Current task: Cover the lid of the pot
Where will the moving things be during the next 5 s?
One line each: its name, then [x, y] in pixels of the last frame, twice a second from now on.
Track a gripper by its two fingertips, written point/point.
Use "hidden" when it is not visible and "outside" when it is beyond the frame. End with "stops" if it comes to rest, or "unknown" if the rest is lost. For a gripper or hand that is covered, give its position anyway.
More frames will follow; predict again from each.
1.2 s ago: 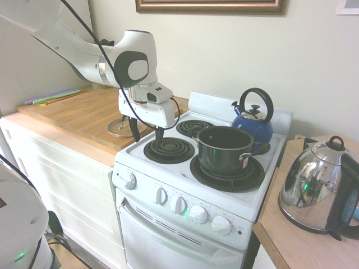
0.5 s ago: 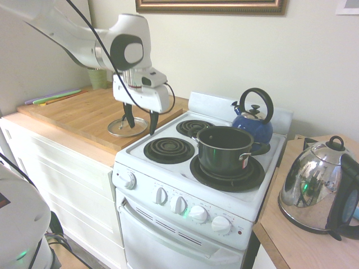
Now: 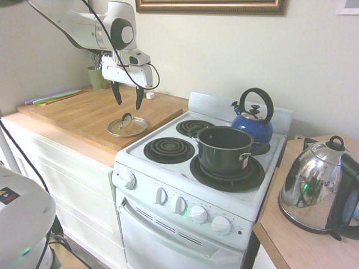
glass pot lid: [128, 126] [128, 126] [128, 126] [128, 126] [128, 126] [128, 126] [151, 121] [175, 116] [199, 110] [216, 123] [223, 131]
robot gripper: [119, 104]/[137, 109] [118, 111]/[136, 115] [121, 118]/[137, 121] [121, 120]/[134, 122] [123, 120]/[130, 123] [124, 120]/[129, 122] [147, 115]/[152, 117] [171, 109]/[177, 111] [196, 103]/[201, 105] [214, 115]/[219, 118] [221, 123]/[226, 126]

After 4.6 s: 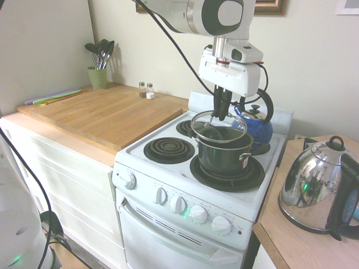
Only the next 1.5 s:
glass pot lid: [219, 126] [224, 132] [223, 135] [222, 138]
robot gripper: [217, 117]/[222, 120] [222, 124]/[227, 127] [220, 127]/[226, 130] [219, 130]/[224, 133]

